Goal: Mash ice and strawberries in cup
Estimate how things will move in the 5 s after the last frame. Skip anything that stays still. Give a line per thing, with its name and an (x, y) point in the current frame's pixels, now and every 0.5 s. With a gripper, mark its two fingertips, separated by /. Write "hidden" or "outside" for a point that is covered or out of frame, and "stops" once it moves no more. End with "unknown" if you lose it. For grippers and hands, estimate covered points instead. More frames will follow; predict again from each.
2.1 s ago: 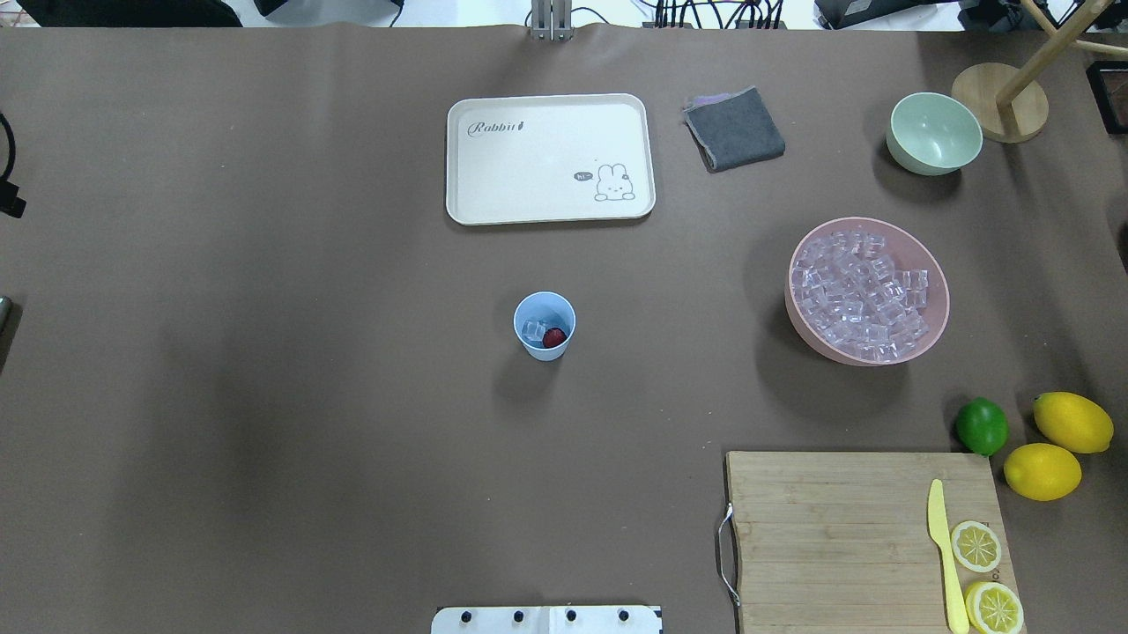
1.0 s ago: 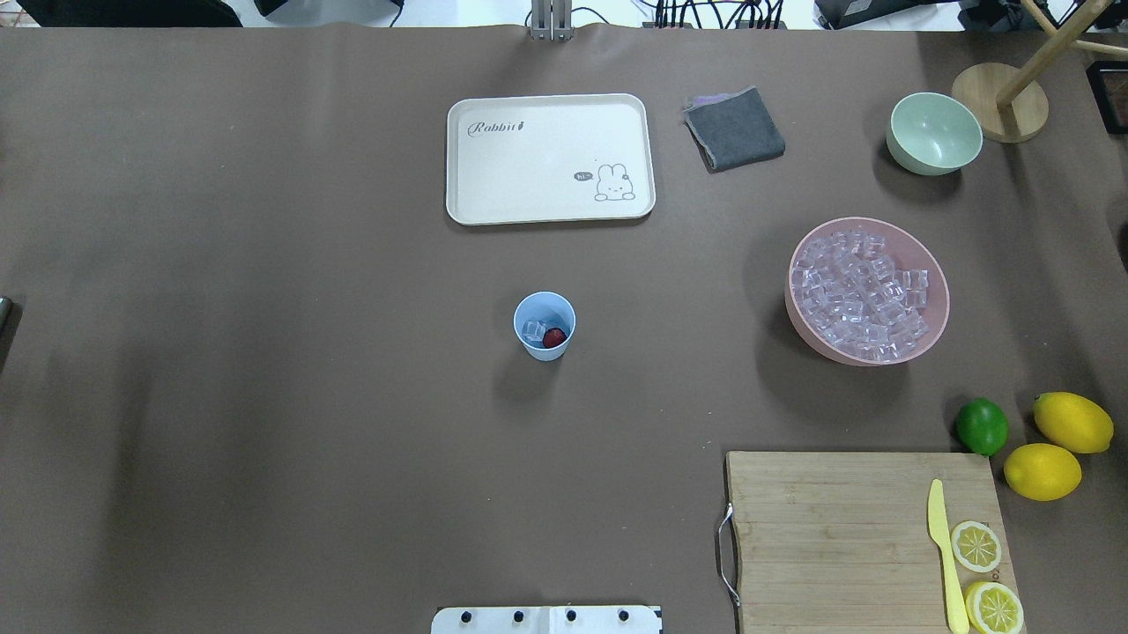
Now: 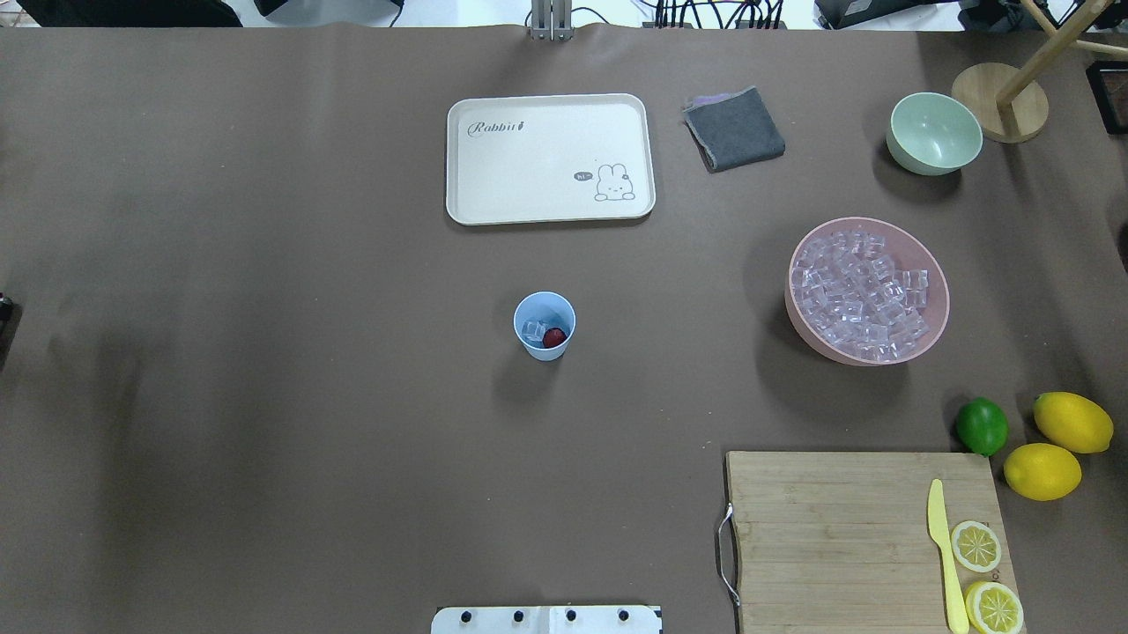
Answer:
steel muddler with black tip: (2, 317) (2, 317) (2, 317) (2, 317) (2, 317) (2, 317) (3, 299) (39, 247) (128, 177) (305, 233) (375, 239)
robot's left gripper: outside/(15, 315) outside/(20, 321) outside/(19, 326) outside/(20, 329) outside/(25, 333) (1, 330)/(19, 332) (9, 301)/(26, 304) (41, 201)/(59, 205) (160, 123)/(177, 130) (345, 184)/(359, 196) (414, 187)/(427, 202)

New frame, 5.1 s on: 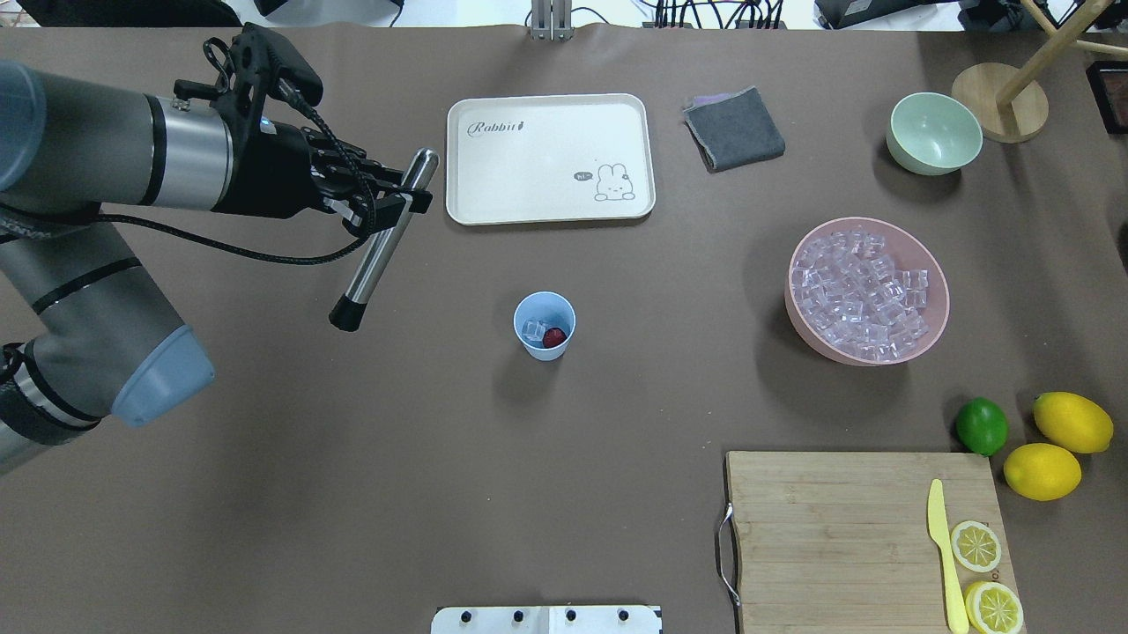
steel muddler with black tip: (384, 240) (460, 279) (496, 272) (506, 263) (492, 216) (490, 229) (516, 258) (541, 270) stops
robot's left gripper: (420, 187)/(432, 202) (492, 229)/(503, 245) (510, 215)/(523, 232) (503, 199)/(518, 212) (478, 148)/(496, 159) (470, 172)/(491, 185) (510, 213)/(532, 227) (556, 221)/(578, 235) (552, 217)/(573, 231) (540, 208)/(561, 222) (542, 209)/(564, 222)

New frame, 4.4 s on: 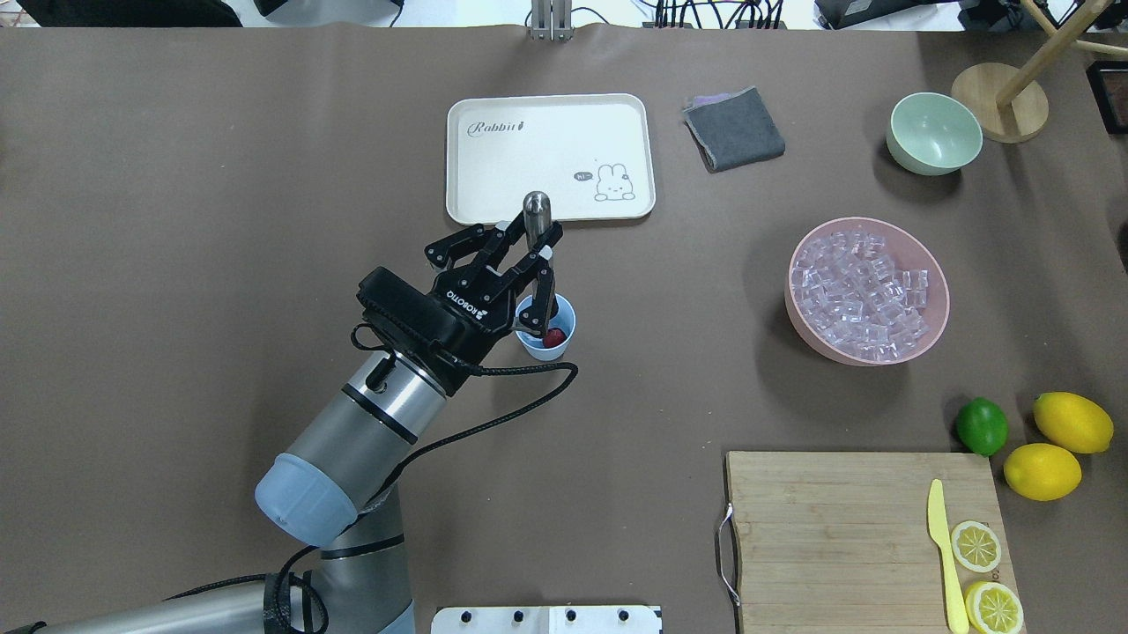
steel muddler with black tip: (539, 262) (539, 268) (539, 273) (539, 278) (545, 270) (546, 256) (541, 250) (538, 260) (536, 272) (539, 264) (508, 188)
robot's left gripper: (540, 210)/(562, 224) (541, 207)/(563, 220) (544, 216)/(564, 229) (542, 232)/(562, 243) (545, 233)/(564, 244) (546, 205)/(568, 216) (540, 199)/(562, 210) (538, 213)/(559, 225) (537, 230)/(557, 240) (541, 225)/(561, 235) (534, 150)/(557, 162)

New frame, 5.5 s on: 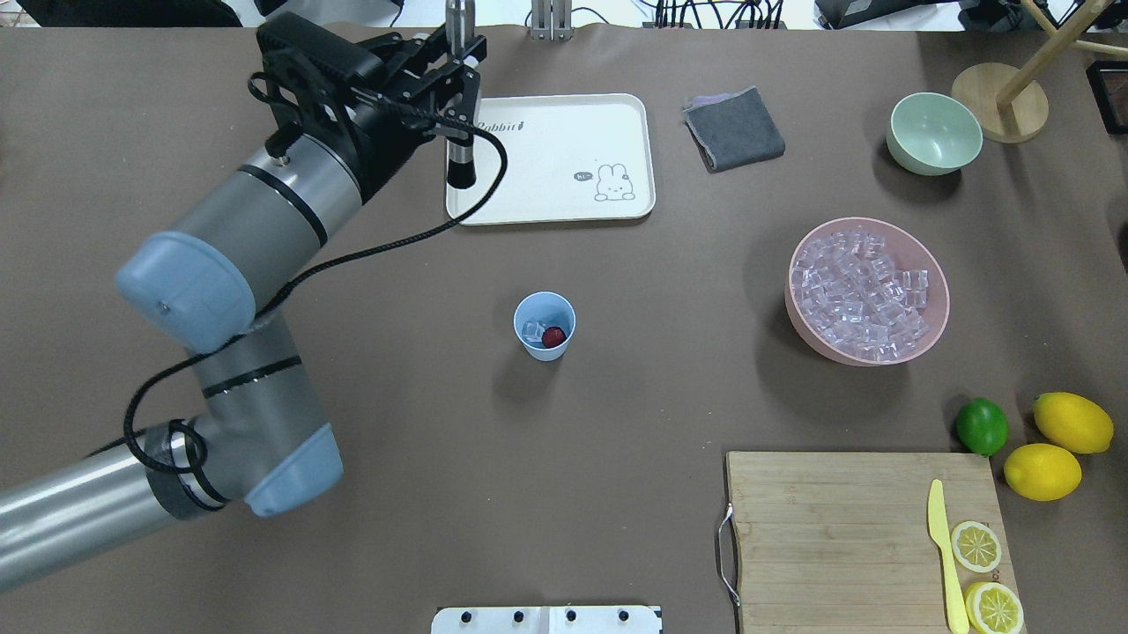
steel muddler with black tip: (460, 88) (241, 75) (25, 137) hidden hidden hidden hidden (2, 282) (9, 285) (20, 289) (32, 294)
robot's left gripper: (452, 27)/(476, 39) outside/(250, 7) (15, 99)/(37, 105) outside outside outside/(18, 257) outside/(10, 261) outside/(19, 256) (34, 255)/(53, 256) (54, 262)/(72, 263) (56, 258)/(75, 259)

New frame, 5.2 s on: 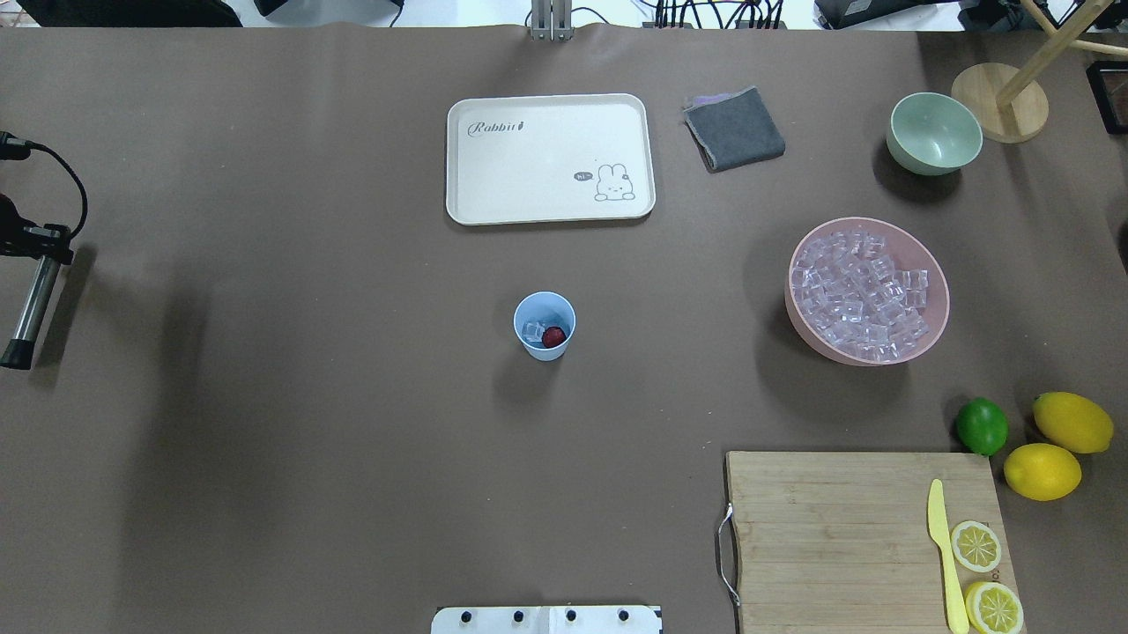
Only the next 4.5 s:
robot's left gripper: (57, 258)/(76, 260) (34, 252)/(86, 257) outside/(61, 195) outside outside outside outside outside outside outside

